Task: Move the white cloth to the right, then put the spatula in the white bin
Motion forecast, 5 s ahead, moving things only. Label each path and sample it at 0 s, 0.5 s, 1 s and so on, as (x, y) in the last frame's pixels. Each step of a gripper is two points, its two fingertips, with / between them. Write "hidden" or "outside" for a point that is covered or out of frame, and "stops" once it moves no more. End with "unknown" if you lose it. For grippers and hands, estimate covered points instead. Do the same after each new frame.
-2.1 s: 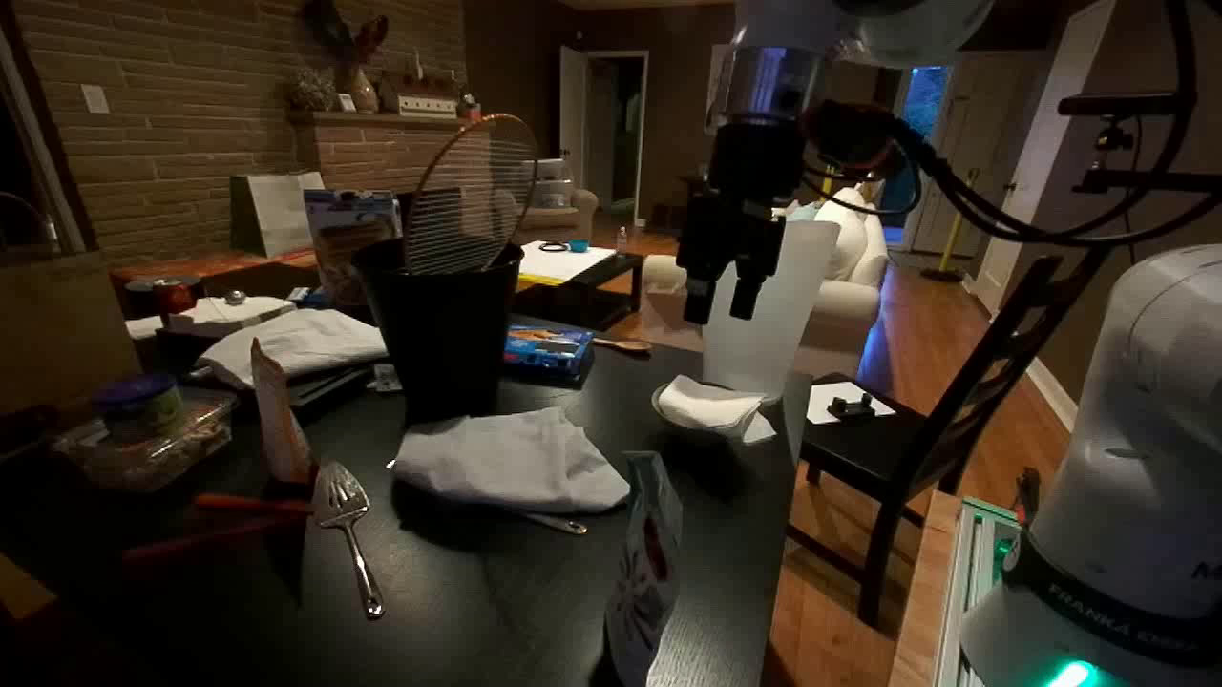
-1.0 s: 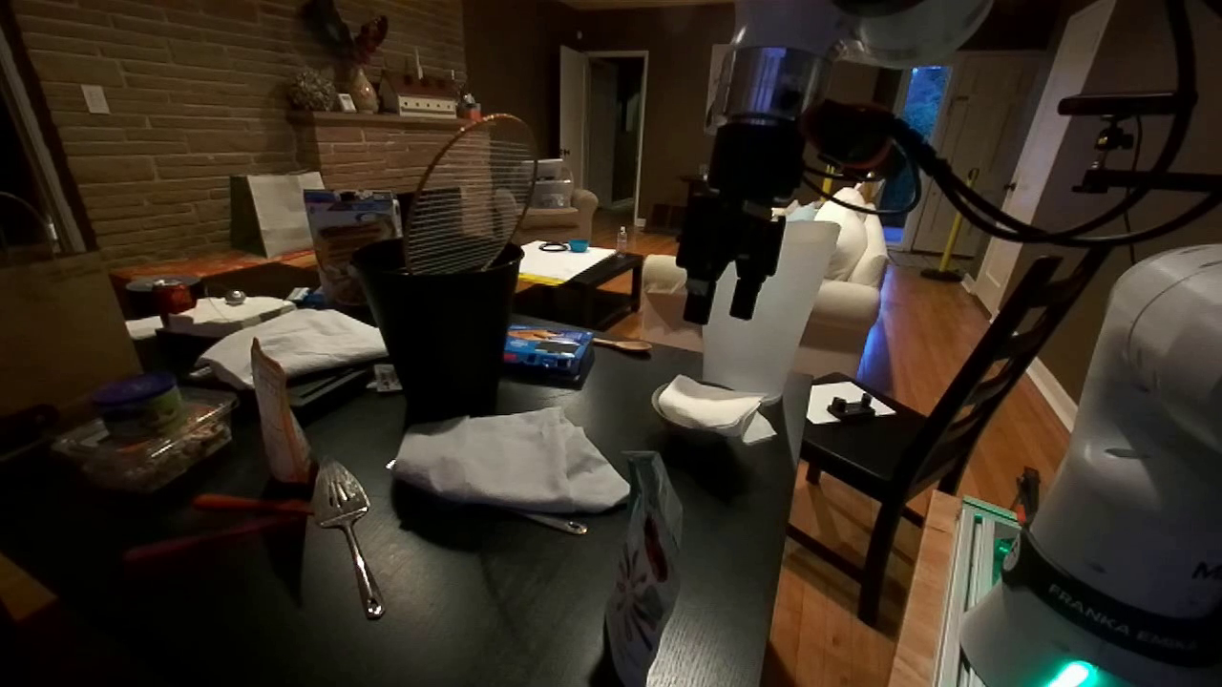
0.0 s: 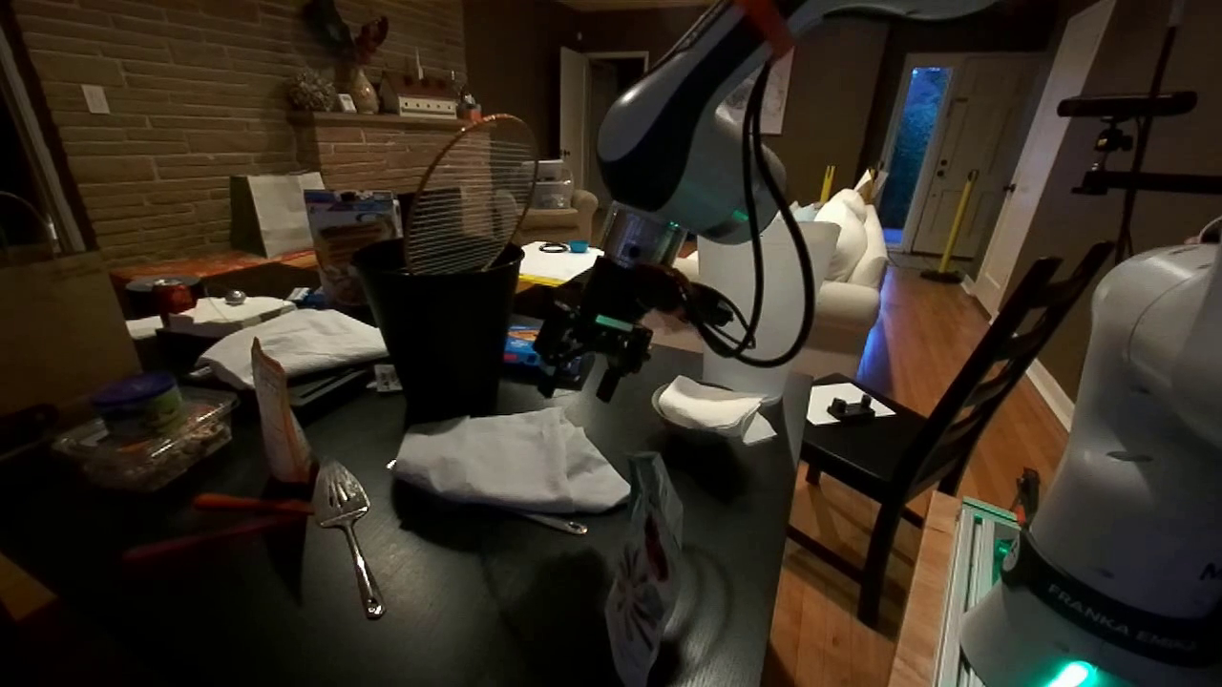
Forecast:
white cloth: (512, 462) (512, 462) (512, 462) (512, 462) (512, 462) (512, 462) (513, 462) (515, 461) (515, 451) (537, 406) (564, 380)
gripper: (603, 398)/(550, 394) (595, 398)/(541, 393) (577, 432)/(523, 438) (526, 432)/(480, 462) (514, 428)/(470, 462) (479, 439)/(442, 486) (477, 466)/(448, 507) (468, 468)/(457, 482) (472, 427)/(468, 430) (511, 382)/(507, 384) (569, 336)/(564, 337)

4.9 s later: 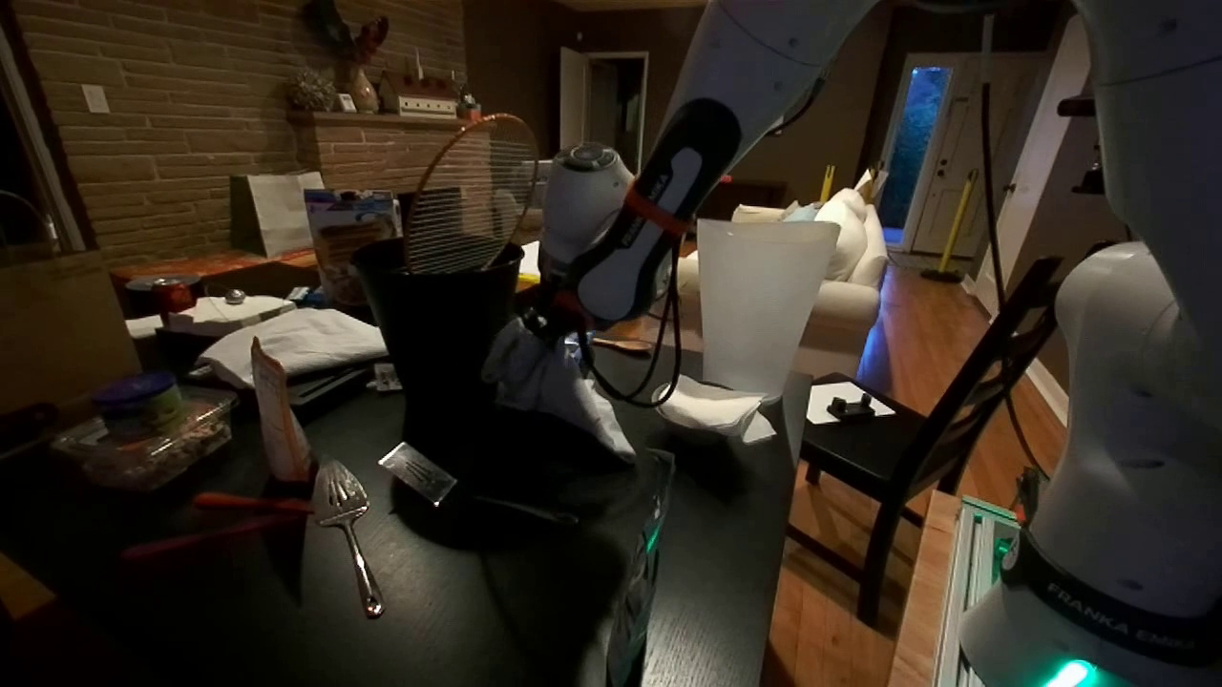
white cloth: (557, 382) (598, 377) (596, 395) (578, 393) stops
gripper: (558, 344)/(554, 345) (600, 326)/(596, 327) (592, 344)/(565, 351) (557, 366)/(508, 385) (532, 401)/(484, 426) (538, 430)/(502, 458) (547, 435)/(510, 466) (528, 451)/(488, 484) (512, 462)/(475, 496) (497, 479)/(476, 502) (487, 488)/(483, 493)

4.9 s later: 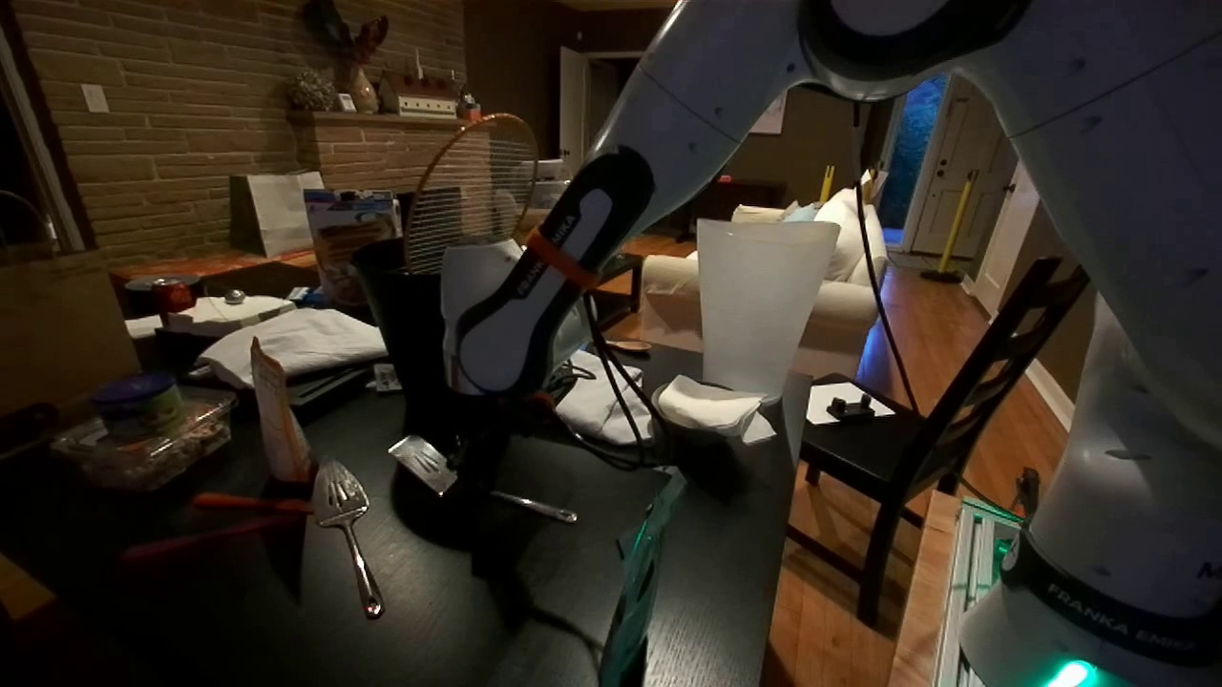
metal slotted spatula: (470, 485) (437, 445) (404, 406) (390, 363) (449, 309) (509, 254) (586, 199) (679, 144) (754, 121) (801, 147) (789, 200)
gripper: (488, 489)/(483, 494) (467, 452)/(463, 456) (424, 421)/(420, 425) (410, 373)/(407, 377) (467, 283)/(463, 285) (525, 264)/(520, 264) (583, 212)/(578, 212) (670, 136)/(664, 136) (758, 64)/(752, 64) (816, 136)/(809, 135) (794, 200)/(788, 199)

